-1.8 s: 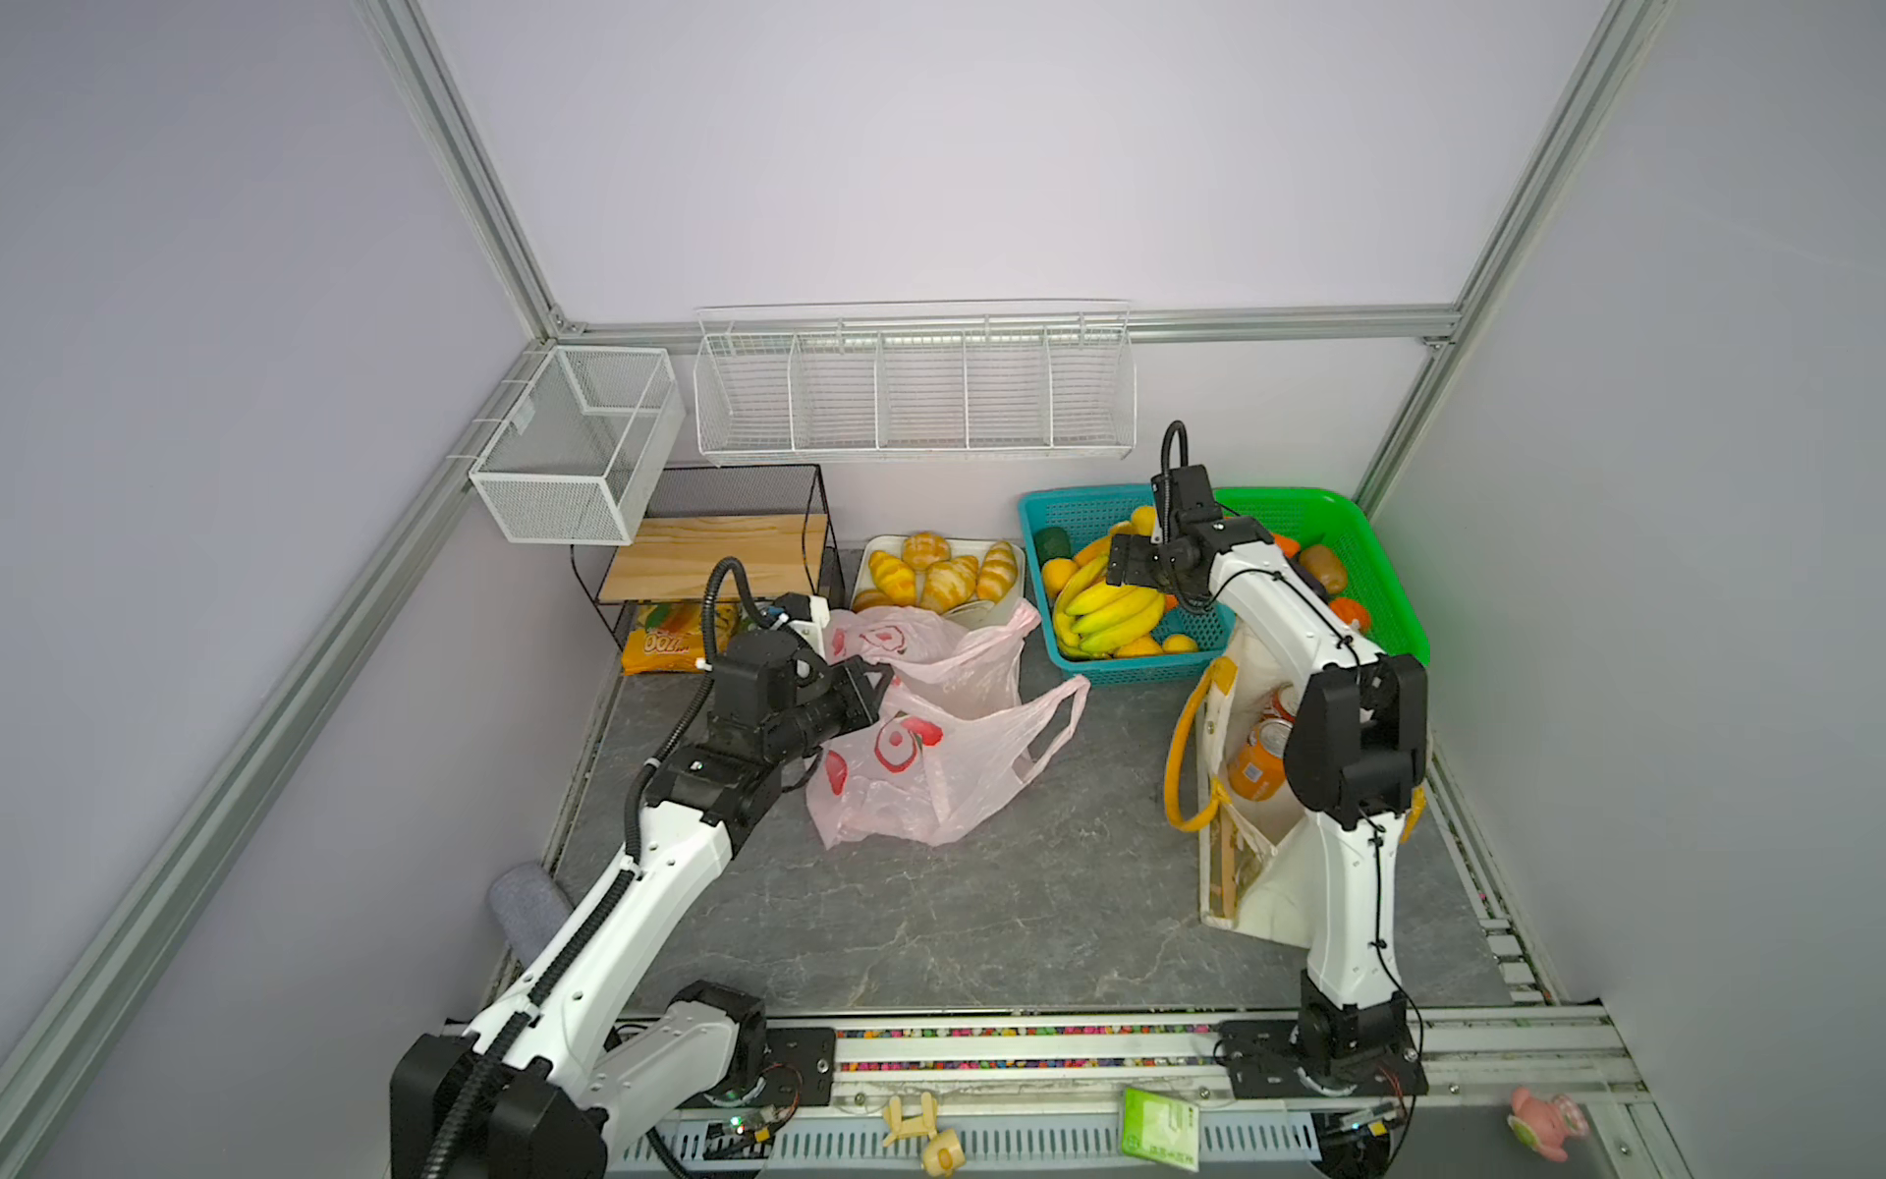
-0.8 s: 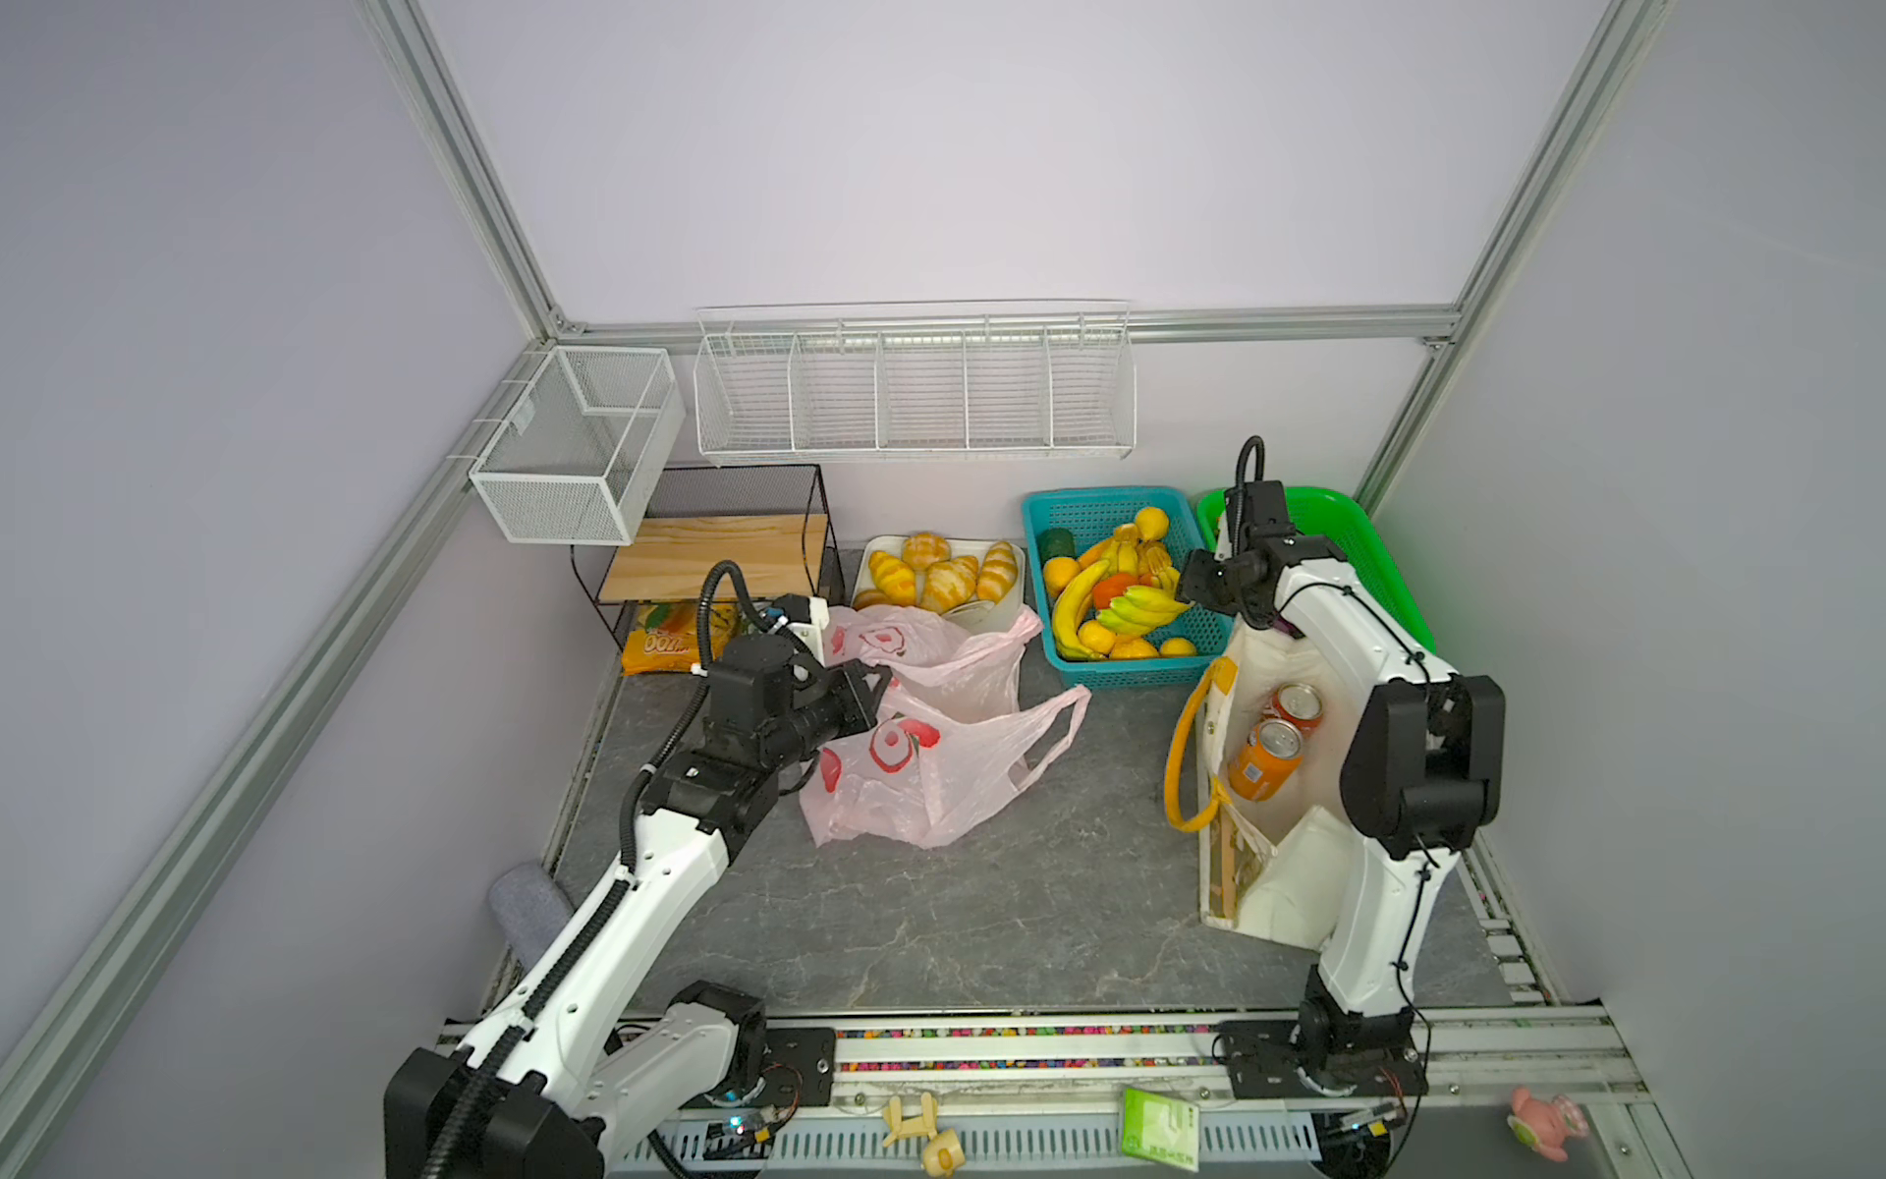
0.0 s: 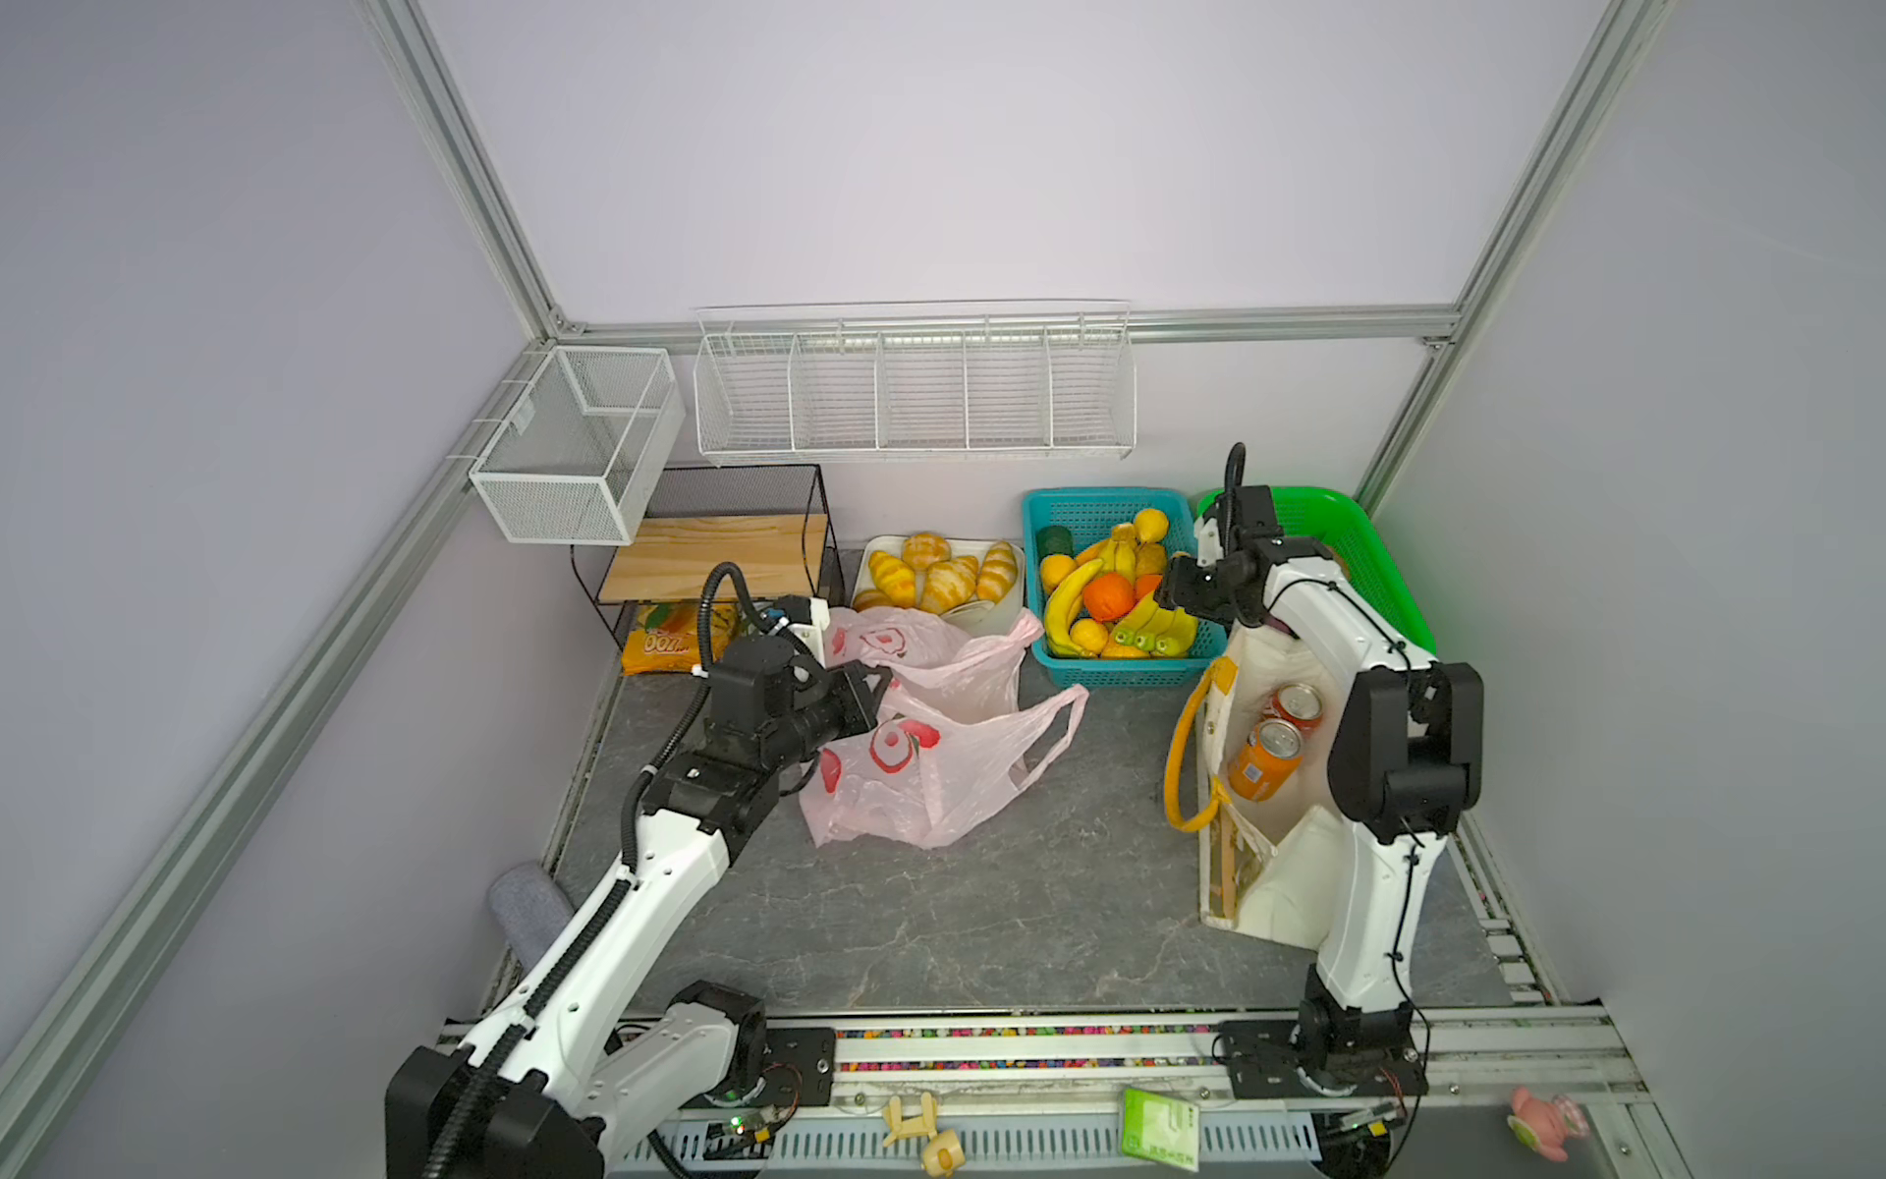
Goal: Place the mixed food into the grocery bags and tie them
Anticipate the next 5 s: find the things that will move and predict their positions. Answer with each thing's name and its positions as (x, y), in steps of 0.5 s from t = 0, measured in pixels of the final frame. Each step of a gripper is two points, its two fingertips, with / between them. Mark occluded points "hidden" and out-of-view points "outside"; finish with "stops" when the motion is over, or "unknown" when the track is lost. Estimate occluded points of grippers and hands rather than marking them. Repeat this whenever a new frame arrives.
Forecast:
yellow banana bunch: (1152, 625) (1156, 621) (1157, 619) (1154, 619) (1147, 618) (1137, 616) (1143, 598) (1118, 657) (1069, 686) (1031, 704) (1026, 715)
pink plastic bag: (937, 728) (937, 728) (937, 728) (937, 728) (937, 728) (937, 728) (940, 728) (946, 732) (959, 736) (972, 733) (975, 725)
left gripper: (890, 669)/(884, 681) (890, 669)/(884, 681) (890, 669)/(884, 681) (890, 669)/(884, 681) (890, 669)/(884, 681) (890, 669)/(884, 681) (896, 666)/(890, 678) (904, 668)/(898, 680) (920, 673)/(914, 684) (944, 673)/(938, 685) (959, 670)/(954, 682)
right gripper: (1161, 601)/(1161, 587) (1158, 585)/(1154, 571) (1157, 576)/(1152, 562) (1164, 582)/(1158, 569) (1171, 582)/(1165, 571) (1179, 578)/(1173, 566) (1193, 554)/(1188, 542) (1170, 613)/(1164, 601) (1124, 647)/(1118, 635) (1078, 672)/(1072, 658) (1072, 696)/(1067, 678)

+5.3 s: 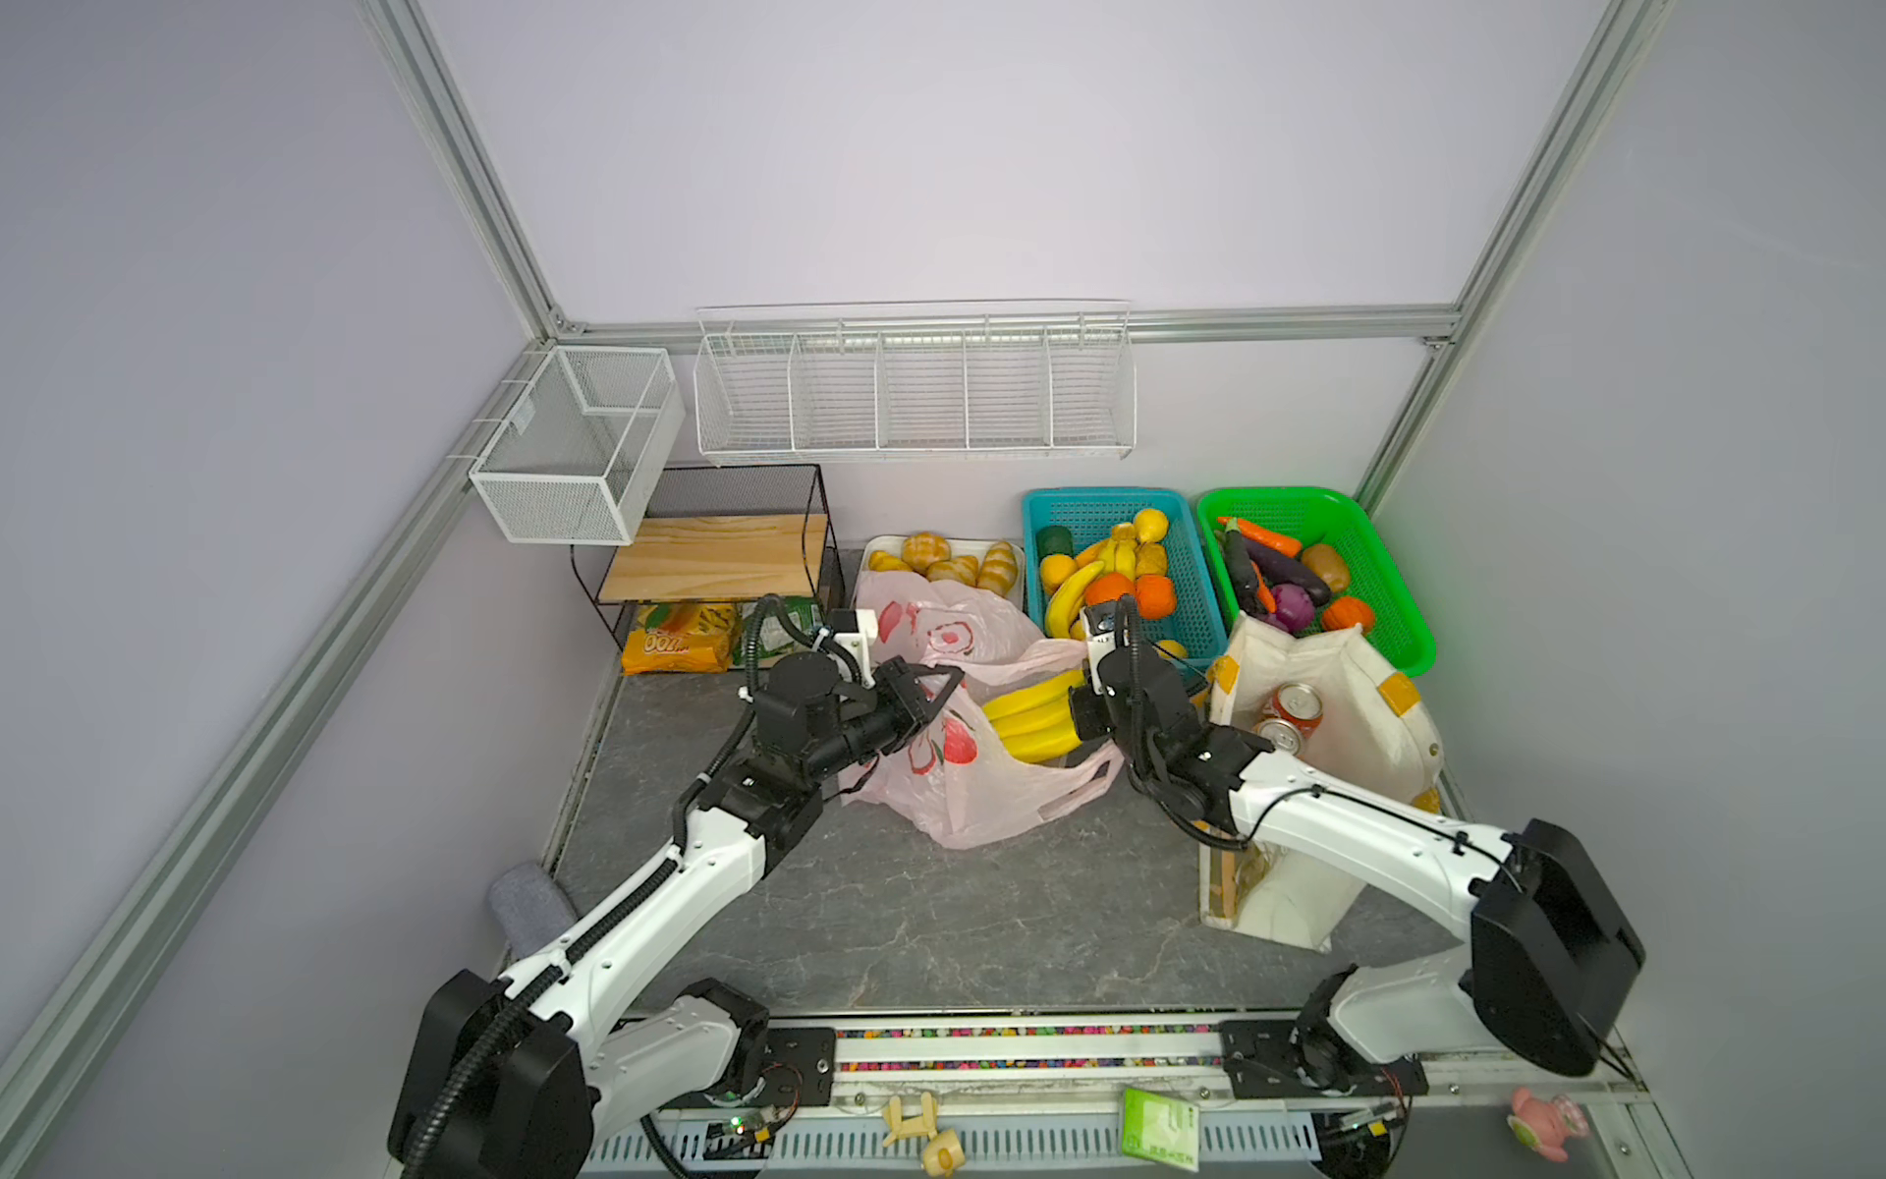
yellow banana bunch: (1028, 716) (1006, 716) (984, 731) (970, 755) stops
left gripper: (964, 669)/(958, 681) (985, 680)/(979, 692) (1000, 692)/(994, 704) (996, 700)/(990, 712) (966, 694)/(960, 706) (923, 703)/(917, 714) stops
right gripper: (1079, 707)/(1076, 687) (1045, 716)/(1045, 694) (1025, 727)/(1025, 704) (1016, 744)/(1010, 716) (1032, 770)/(1007, 720) (1060, 722)/(1031, 671) (1096, 640)/(1081, 601) (1101, 634)/(1085, 599) stops

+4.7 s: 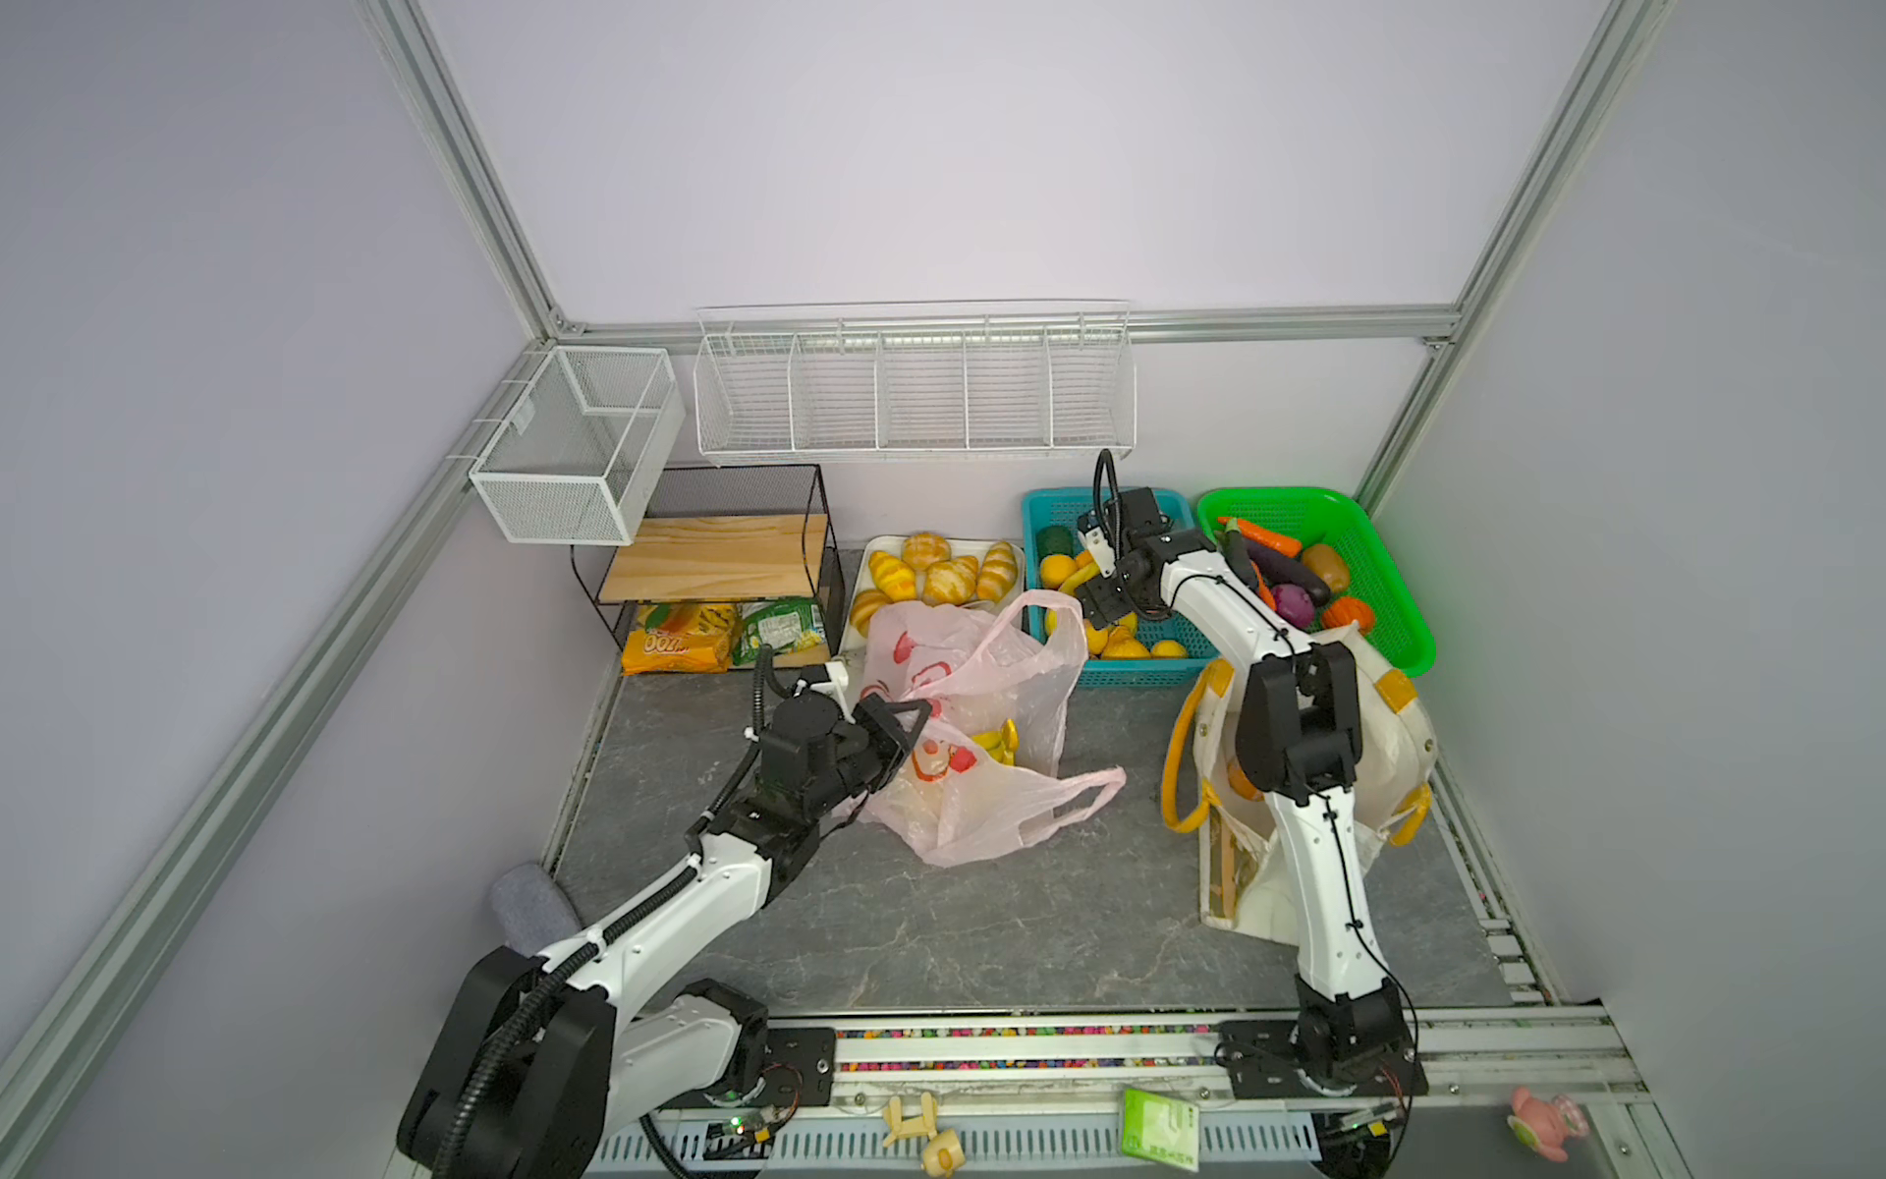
orange: hidden hidden hidden hidden (1019, 714) (987, 710) hidden (1011, 822) hidden hidden hidden
right gripper: (1102, 625)/(1081, 592) (1102, 625)/(1081, 595) (1120, 619)/(1099, 581) (1083, 706)/(1051, 673) (1040, 756)/(1004, 726) (998, 752)/(968, 713) (986, 754)/(960, 702) (1002, 763)/(976, 710) (1053, 765)/(1031, 721) (1041, 777)/(1028, 731) (1047, 759)/(1031, 727)

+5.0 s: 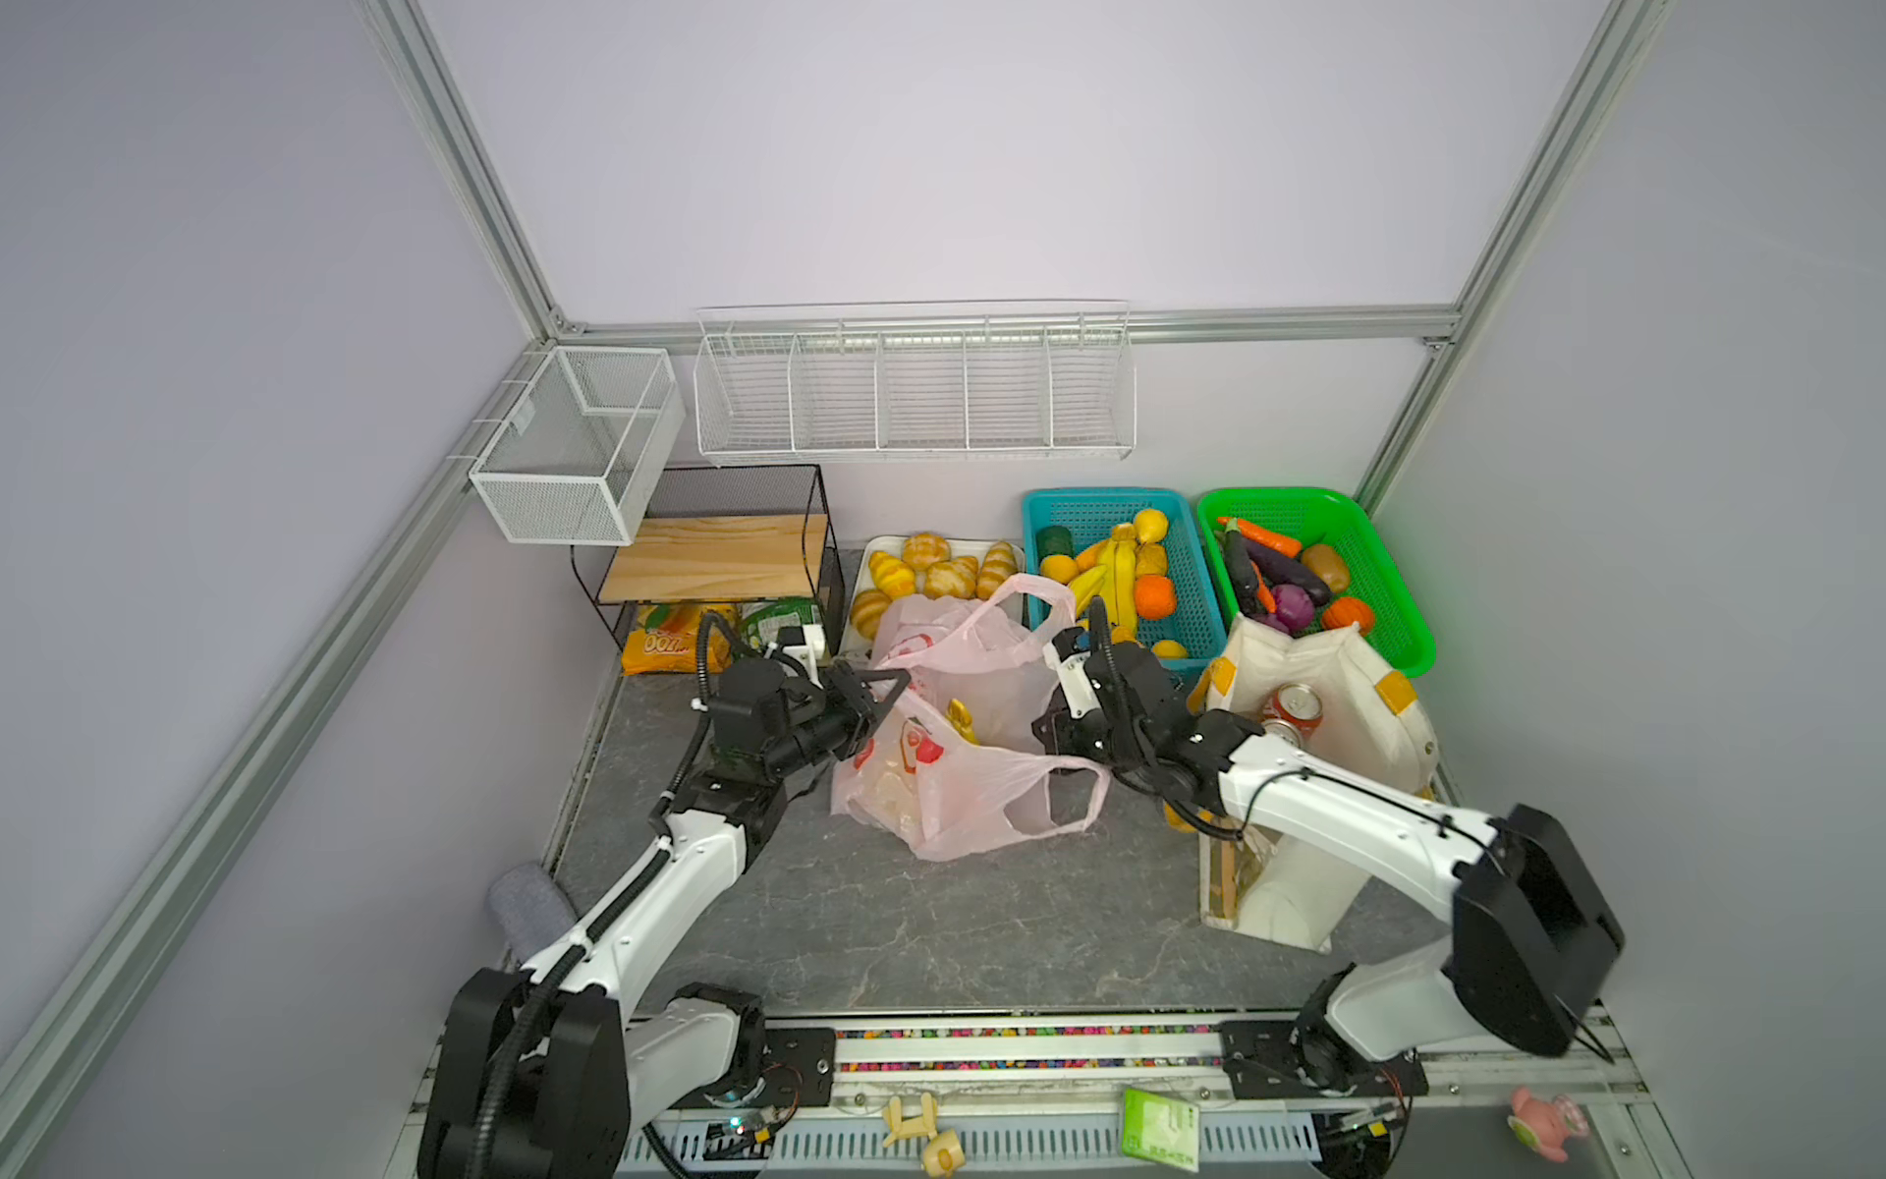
orange: (1152, 595) (1152, 595) hidden hidden hidden hidden hidden hidden hidden (1099, 699) (1052, 718)
left gripper: (911, 672)/(905, 684) (875, 651)/(869, 663) stops
right gripper: (1049, 755)/(1031, 725) (1058, 740)/(1037, 710) (1094, 669)/(1080, 630) (1115, 628)/(1101, 587) (1118, 622)/(1100, 589) (1126, 621)/(1109, 589) (1132, 619)/(1117, 588) (1139, 613)/(1124, 581) (1150, 608)/(1135, 570) (1124, 707)/(1100, 671) (1076, 749)/(1045, 720)

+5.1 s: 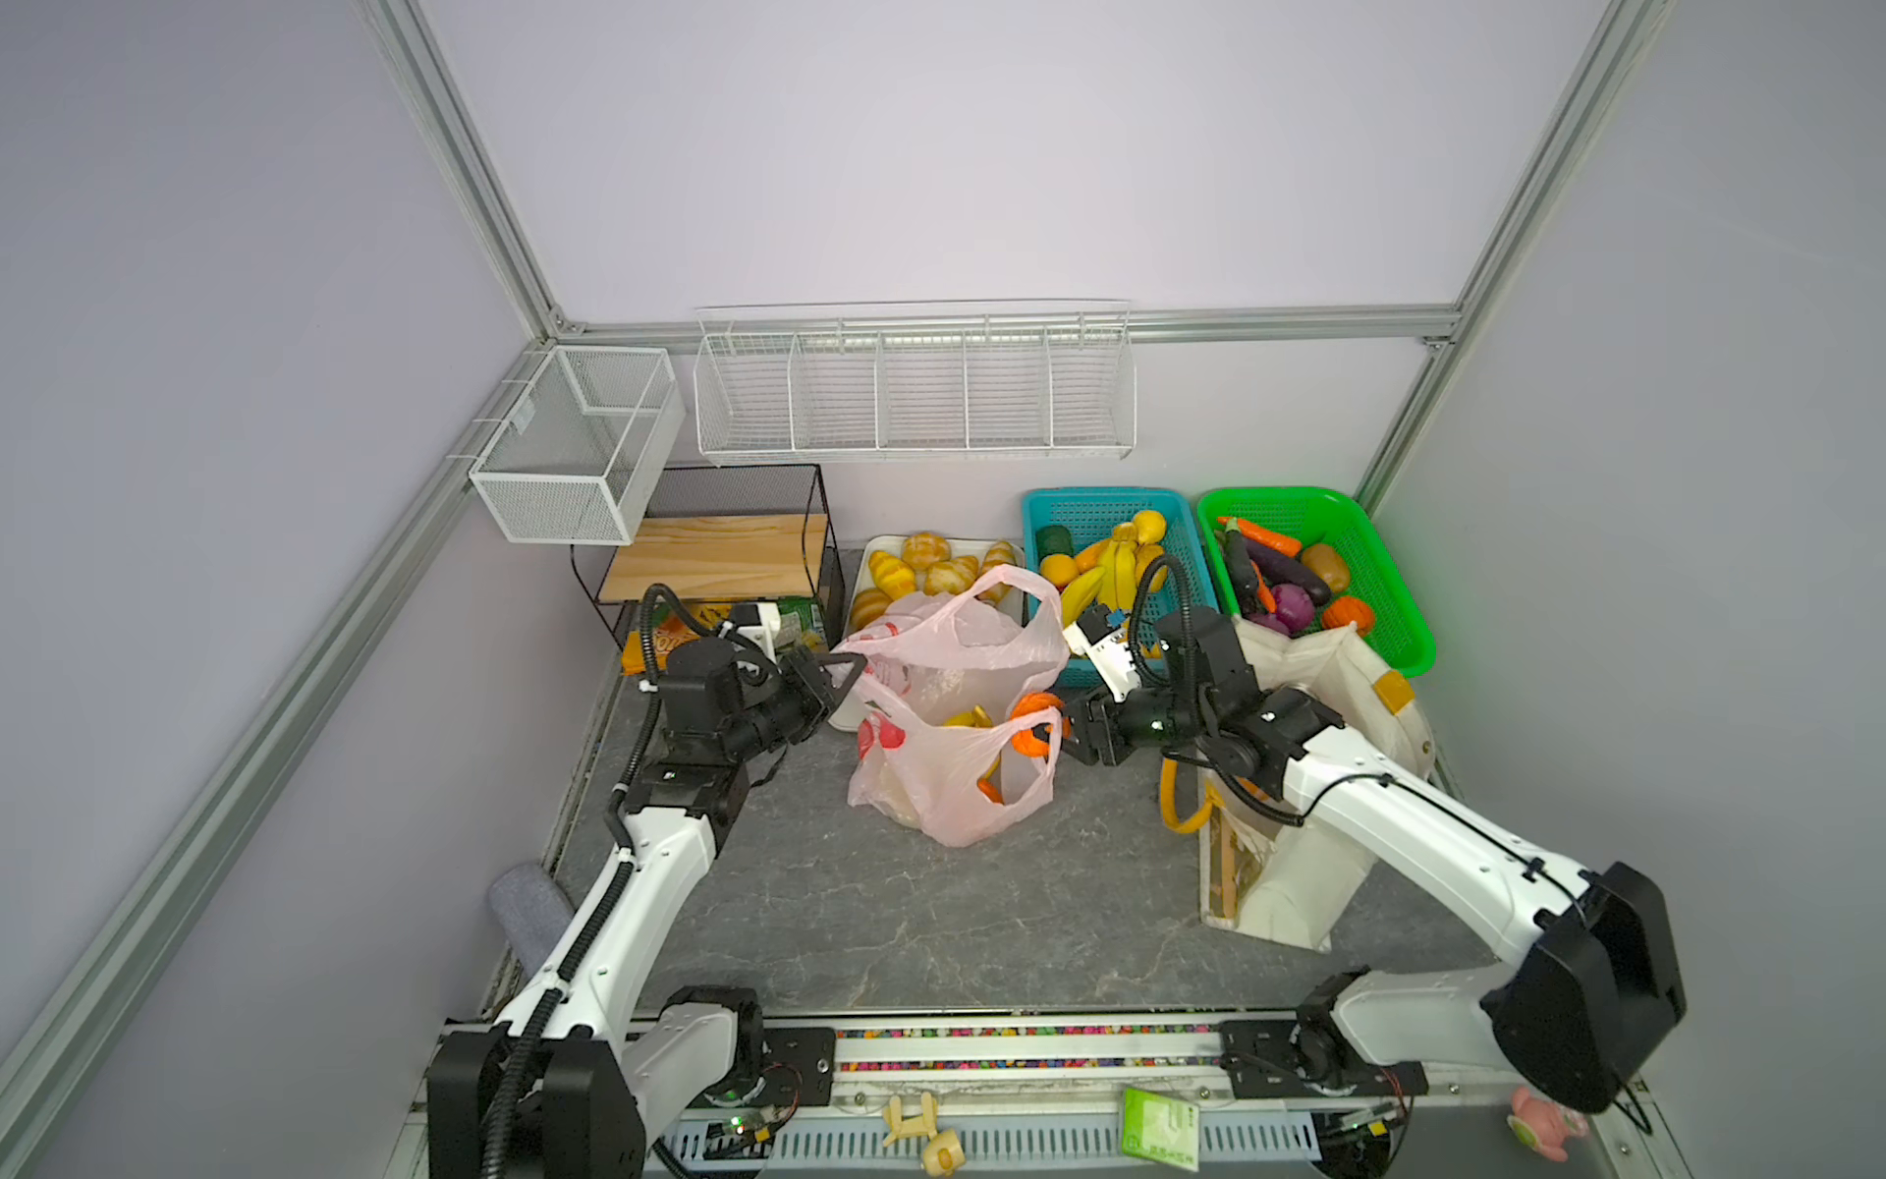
orange: (1034, 725) (961, 719) (937, 710) hidden hidden hidden hidden hidden hidden hidden hidden
yellow mango: hidden hidden (1126, 651) (1126, 651) hidden hidden (1126, 651) (1126, 651) hidden hidden (1084, 672)
right gripper: (1061, 755)/(1028, 728) (981, 749)/(955, 725) (950, 744)/(925, 720) (965, 750)/(932, 724) (1026, 733)/(995, 692) (1106, 659)/(1090, 618) (1100, 649)/(1085, 610) (1105, 657)/(1090, 621) (1112, 662)/(1100, 629) (1123, 643)/(1109, 609) (1110, 675)/(1092, 638)

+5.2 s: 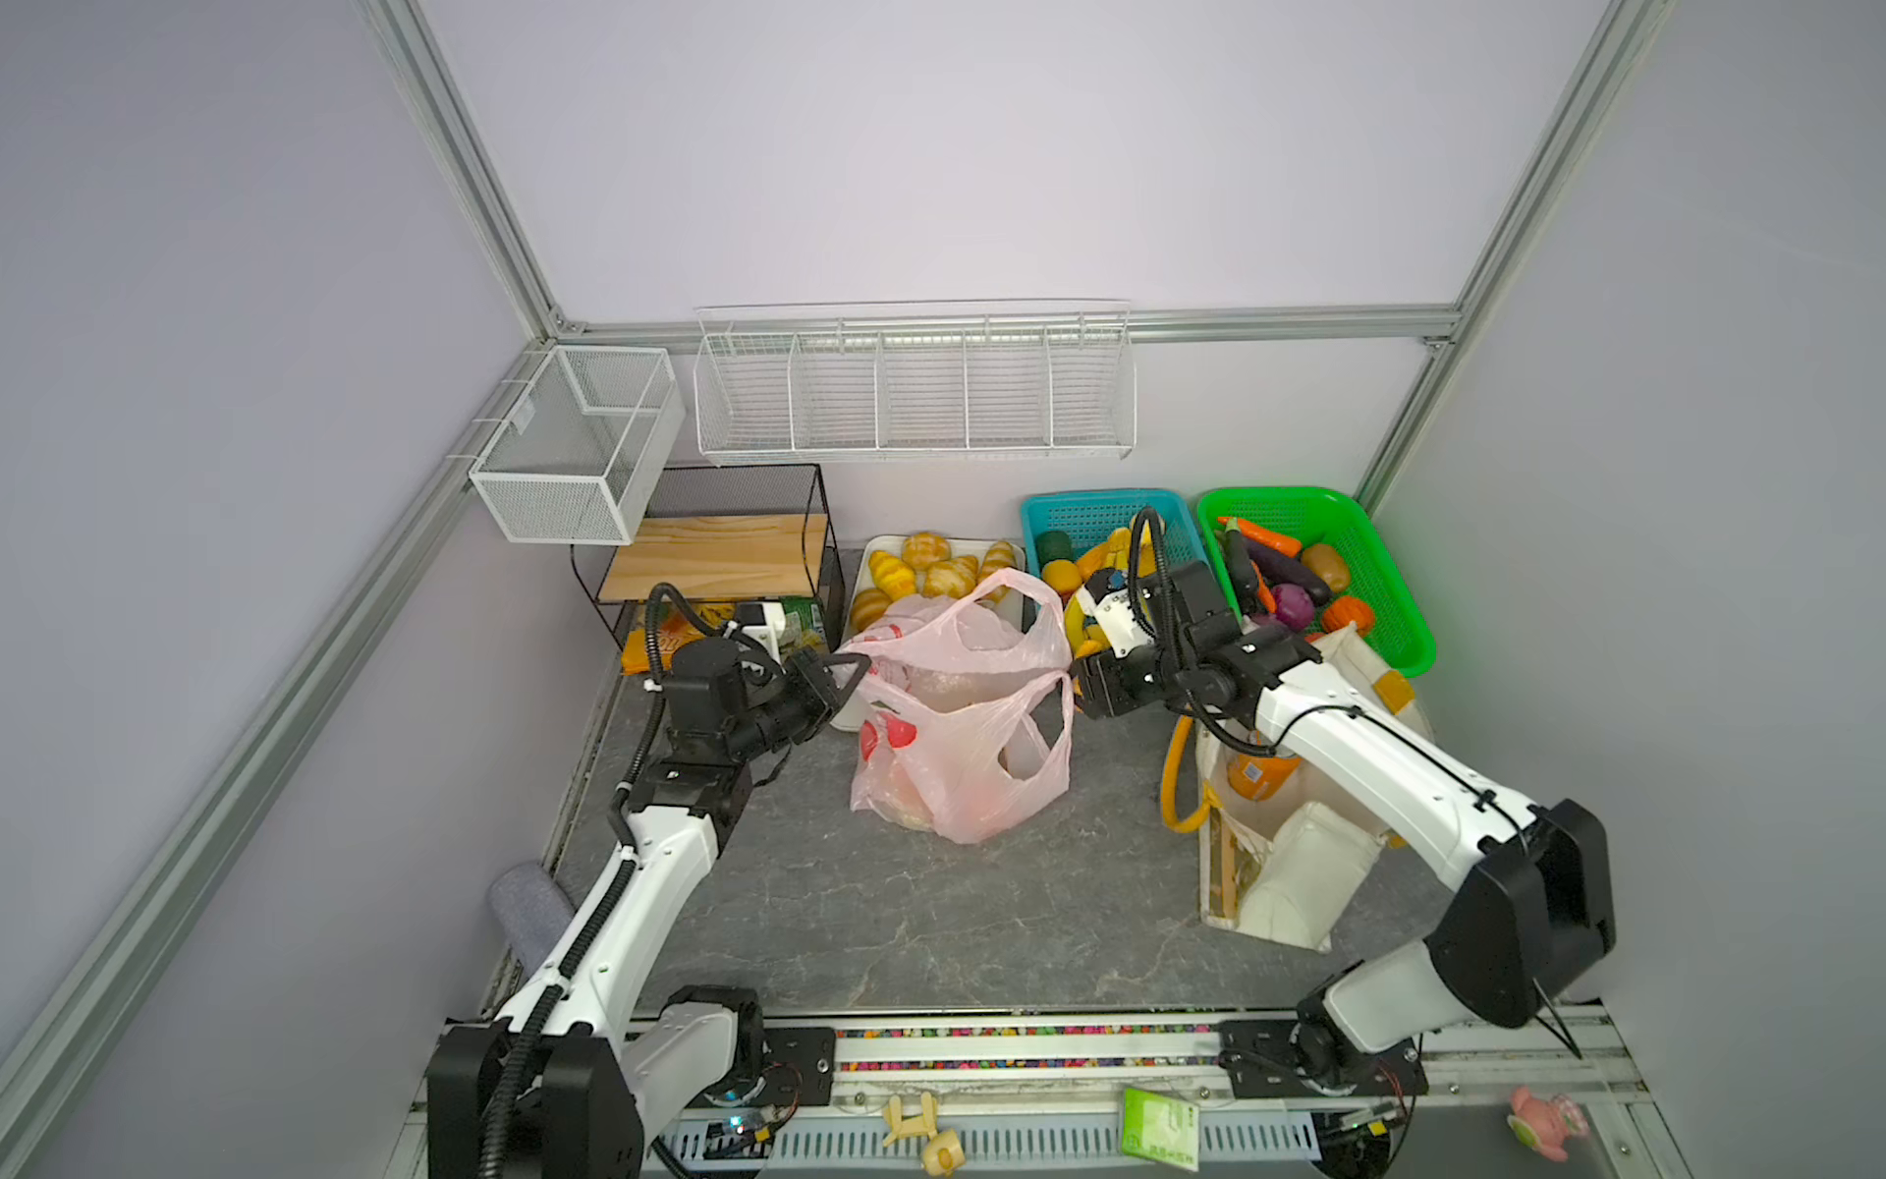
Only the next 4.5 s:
yellow mango: (1084, 672) (1015, 680) (999, 706) (1028, 730) (1027, 746) (976, 722) (944, 696) (935, 697) (927, 704) (918, 712)
right gripper: (1093, 713)/(1073, 675) (1028, 729)/(998, 698) (1020, 754)/(977, 732) (1049, 787)/(1005, 763) (1049, 813)/(1005, 783) (993, 778)/(952, 753) (955, 749)/(919, 719) (970, 747)/(932, 708) (999, 744)/(957, 700) (1028, 740)/(982, 691)

